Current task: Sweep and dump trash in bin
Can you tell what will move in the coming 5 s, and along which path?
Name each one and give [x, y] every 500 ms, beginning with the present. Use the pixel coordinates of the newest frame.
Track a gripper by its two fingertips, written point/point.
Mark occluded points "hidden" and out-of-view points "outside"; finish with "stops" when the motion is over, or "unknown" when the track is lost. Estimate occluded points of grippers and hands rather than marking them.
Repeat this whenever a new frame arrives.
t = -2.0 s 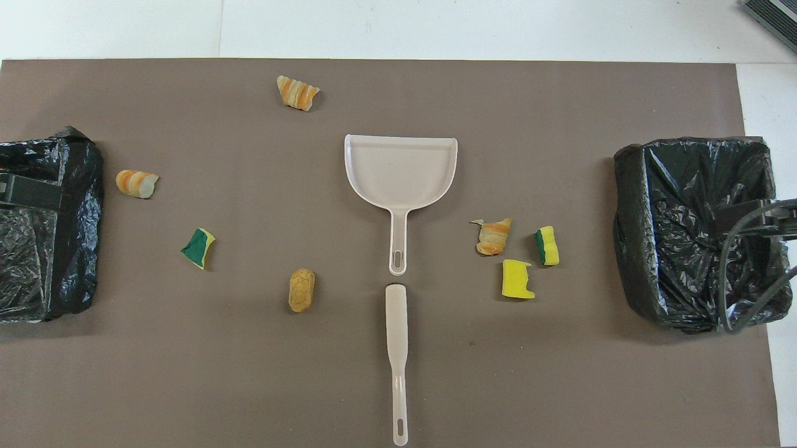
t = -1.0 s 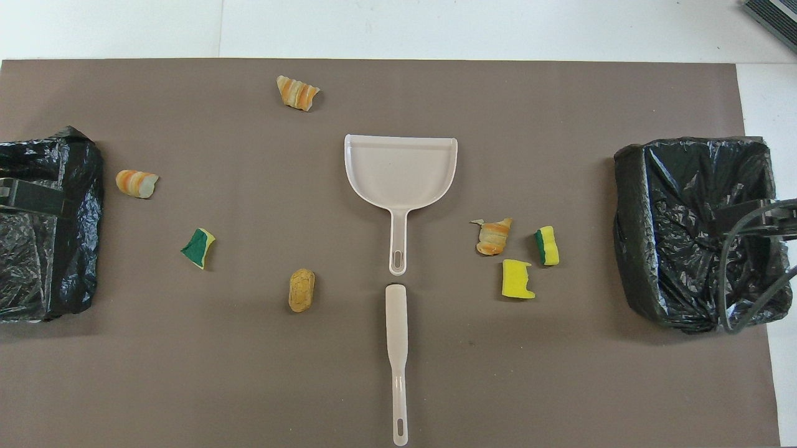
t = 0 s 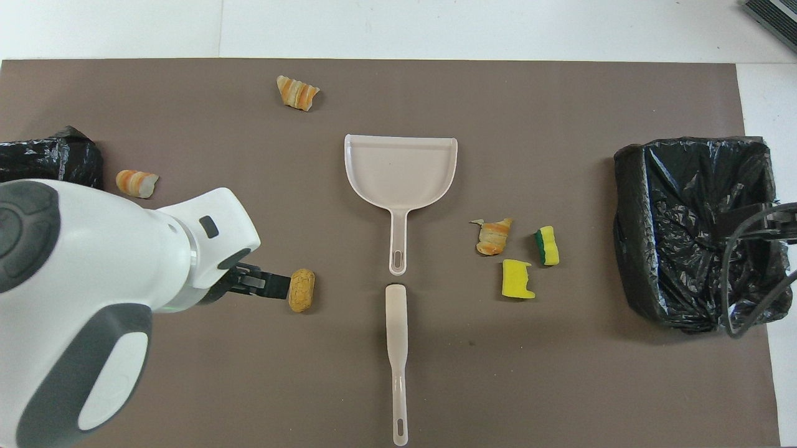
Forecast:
beige hand brush: [397, 357] [397, 357] [397, 357] [397, 357] [397, 357] [395, 355] [377, 344] [327, 321] [243, 265] [160, 211] [110, 192]
robot's left gripper: [274, 282]/[214, 269] [367, 327]/[311, 320] [419, 385]/[369, 379] [426, 399]/[377, 395] [420, 395]/[382, 392] [403, 386]/[390, 385] [388, 370]/[375, 370] [337, 356]/[322, 358] [261, 300]/[246, 302] [157, 241]/[142, 241] [105, 220]/[90, 218]
robot's right gripper: [786, 235]/[715, 233] [776, 229]/[705, 229] [772, 234]/[702, 234] [772, 238]/[702, 238] [772, 239]/[702, 239] [772, 239]/[702, 239] [772, 239]/[702, 239] [771, 240]/[701, 240] [771, 242]/[701, 242] [735, 236]/[667, 242] [581, 218]/[523, 222]

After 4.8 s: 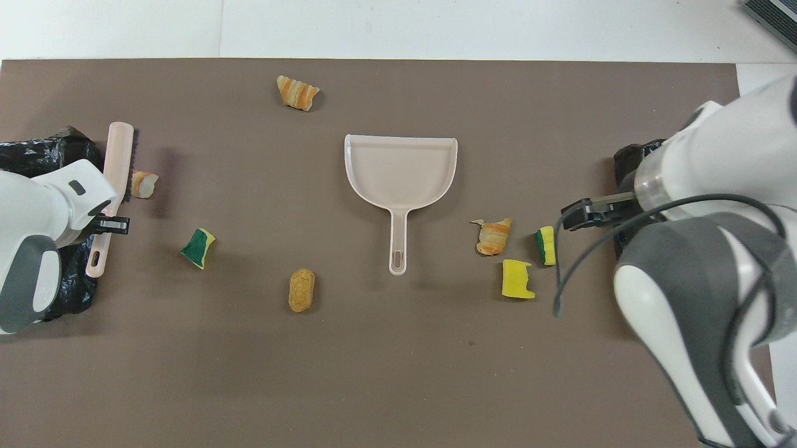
beige dustpan: [400, 184] [400, 184] [400, 184] [400, 184] [399, 184] [402, 186] [420, 202] [428, 216] [418, 270] [400, 284] [400, 280]
beige hand brush: [112, 193] [106, 189] [156, 206] [159, 204] [136, 220] [150, 247] [217, 268] [252, 269] [216, 145] [218, 80] [247, 76]
striped croissant piece with pale end: [137, 184] [137, 184] hidden [203, 215] [203, 215] [214, 219] [273, 229] [310, 234] stops
green-topped sponge piece: [198, 248] [198, 248] [198, 248] [198, 248] [198, 248] [203, 250] [255, 262] [291, 270] stops
robot's left gripper: [111, 224]/[96, 223] [102, 215]/[88, 213] [149, 233]/[136, 229] [168, 240]/[154, 236] [109, 238]/[96, 234] [151, 284]/[139, 279] [240, 312]/[229, 306] [227, 255]/[215, 248] [196, 172]/[185, 164] [197, 108]/[187, 99] [230, 96]/[222, 86]
robot's right gripper: [639, 216]/[578, 223] [492, 232]/[438, 228] [438, 244]/[389, 242] [419, 242]/[380, 241] [407, 239]/[385, 239] [412, 244]/[397, 244] [480, 254]/[464, 262] [502, 254]/[495, 269] [493, 280]/[489, 296] [469, 291]/[466, 307] [469, 287]/[466, 303]

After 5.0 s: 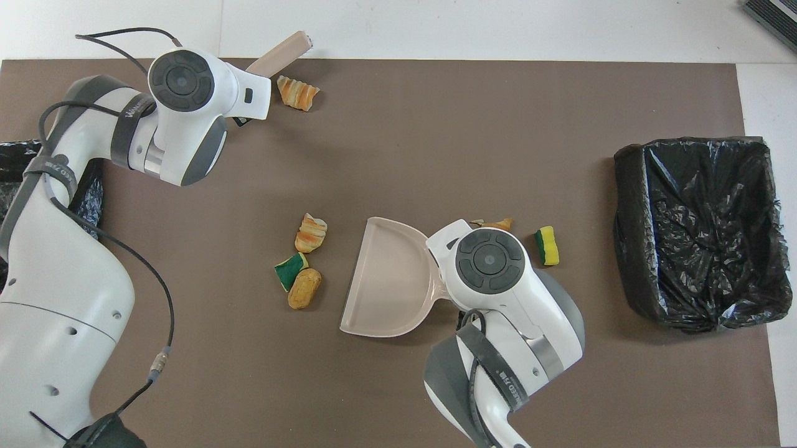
beige hand brush: [249, 76] [243, 82] [232, 114] [229, 110] [232, 104] [235, 147] [241, 200] [247, 241] [229, 259] [233, 277] [280, 295]
striped croissant piece: [296, 93] [296, 93] [292, 110] [288, 122] [285, 129] [284, 157] [286, 197] [296, 235] [297, 239] [298, 241] [323, 246]
striped croissant piece with pale end: [310, 234] [310, 234] [310, 234] [310, 234] [310, 234] [310, 234] [314, 237] [324, 246] [327, 251] [329, 253] [361, 258]
green-topped sponge piece: [291, 270] [291, 270] [291, 270] [291, 270] [291, 270] [291, 270] [291, 270] [291, 270] [291, 271] [291, 271] [321, 277]
brown oval nugget: [304, 289] [304, 289] [304, 289] [304, 289] [304, 289] [304, 289] [304, 289] [304, 289] [304, 289] [304, 289] [321, 301]
robot's left gripper: [232, 96]/[224, 86] [220, 99]/[214, 87] [204, 124]/[200, 111] [191, 127]/[188, 113] [204, 113]/[199, 100] [214, 150]/[209, 138] [205, 219]/[201, 207] [224, 263]/[216, 252] [209, 279]/[196, 272] [218, 307]/[206, 302] [269, 319]/[257, 316]

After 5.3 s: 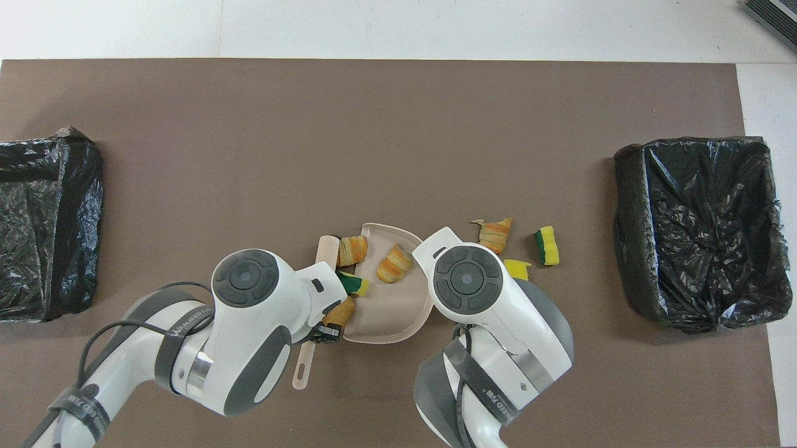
beige dustpan: [397, 285] [397, 286] [397, 286] [402, 279] [429, 246] [484, 210] [583, 189] [670, 182] [736, 188] [757, 198] [787, 213]
beige hand brush: [316, 306] [359, 321] [331, 287] [299, 271] [212, 239] [259, 274] [329, 330] [363, 362] stops
striped croissant piece: [347, 251] [397, 262] [394, 259] [400, 252] [430, 220] [485, 185] [579, 164] [666, 157] [733, 162] [753, 171] [758, 189]
striped croissant piece with pale end: [395, 264] [417, 288] [412, 289] [417, 282] [441, 253] [494, 221] [591, 202] [677, 195] [745, 200] [769, 208] [781, 223]
green-topped sponge piece: [351, 284] [388, 293] [375, 284] [379, 276] [403, 241] [457, 205] [554, 184] [640, 177] [706, 184] [729, 195] [745, 217]
brown oval nugget: [339, 314] [373, 332] [368, 330] [370, 322] [389, 285] [441, 250] [540, 231] [626, 224] [693, 233] [722, 246] [749, 265]
robot's left gripper: [314, 334]/[302, 332] [360, 352]/[347, 349] [331, 316]/[318, 315] [268, 287]/[253, 286] [208, 266]/[194, 268] [263, 302]/[249, 304] [356, 368]/[342, 370] [375, 386]/[354, 389] [348, 318]/[300, 335] [263, 256]/[213, 268] [182, 221]/[128, 222]
robot's right gripper: [467, 287]/[465, 303] [468, 288]/[466, 304] [468, 288]/[466, 304] [474, 283]/[472, 299] [500, 264]/[495, 280] [562, 234]/[556, 250] [666, 214]/[661, 230] [766, 213]/[760, 229] outside outside outside

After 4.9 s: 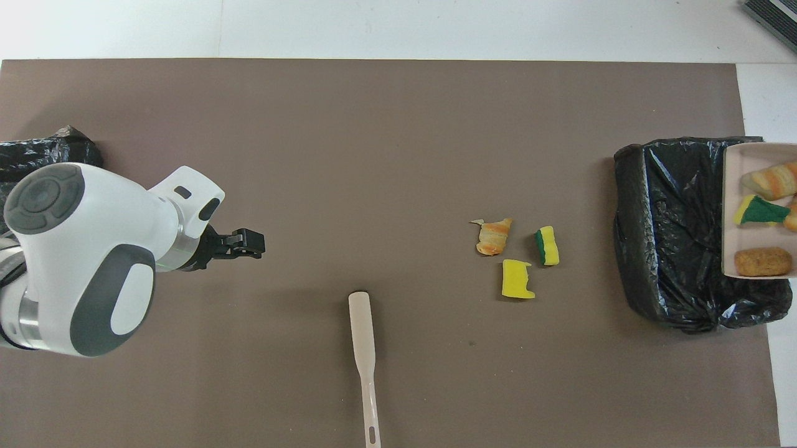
beige dustpan: [787, 210] [785, 225] [791, 219] [770, 210] [680, 179] [518, 145] [447, 136] [412, 143] [375, 167] [364, 174] [364, 174]
striped croissant piece: [775, 180] [699, 222] stops
striped croissant piece with pale end: [796, 215] [727, 253] [731, 275] [731, 275] [731, 275] hidden [731, 275] stops
green-topped sponge piece: [761, 210] [685, 240] [684, 240] [684, 240] hidden hidden [684, 240] stops
brown oval nugget: [763, 261] [698, 277] [692, 276] [692, 276] [692, 276] hidden [692, 276] stops
robot's left gripper: [201, 225]/[148, 228] [134, 213]/[75, 212] [105, 208]/[39, 206] [101, 208]/[34, 207] [95, 210]/[26, 206] [95, 219]/[26, 213] stops
robot's right gripper: outside outside outside outside [753, 174]/[747, 195] [585, 192]/[571, 206] [448, 201]/[431, 205] [380, 217]/[365, 218] [370, 230]/[355, 231] [384, 228]/[352, 229] [399, 269]/[343, 271]

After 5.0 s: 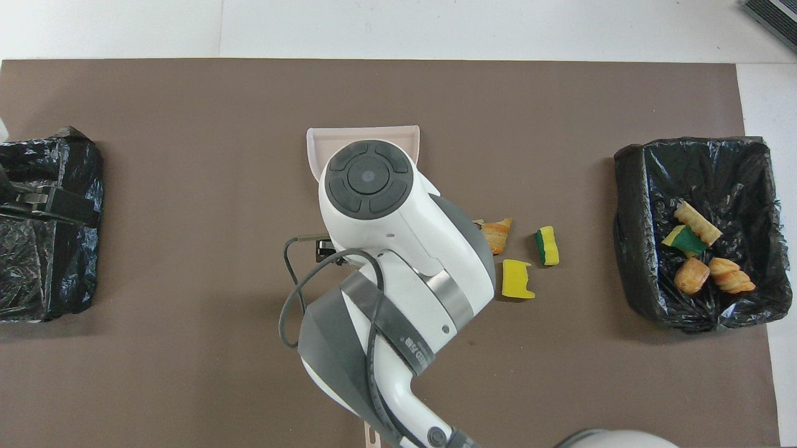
beige hand brush: [366, 365] [366, 365] [366, 365] [366, 365] [369, 360] [379, 354] [432, 334] [513, 290] [602, 247] stops
robot's left gripper: [90, 219]/[21, 213] [90, 219]/[21, 213] [91, 222]/[20, 215] [125, 208]/[57, 197] [160, 182]/[97, 170] [180, 176]/[119, 164] [293, 181]/[238, 175] [364, 203]/[315, 203] [390, 224]/[344, 225] [375, 224]/[359, 225] [343, 206]/[328, 203]
robot's right gripper: [398, 262]/[342, 263] [403, 367]/[350, 373] [407, 393]/[358, 400] [395, 410]/[351, 418] [380, 408]/[367, 410] [410, 394]/[395, 395] [488, 367]/[472, 368] [593, 311]/[578, 314] [627, 287]/[613, 292] [624, 287]/[611, 292] [617, 289]/[604, 293]

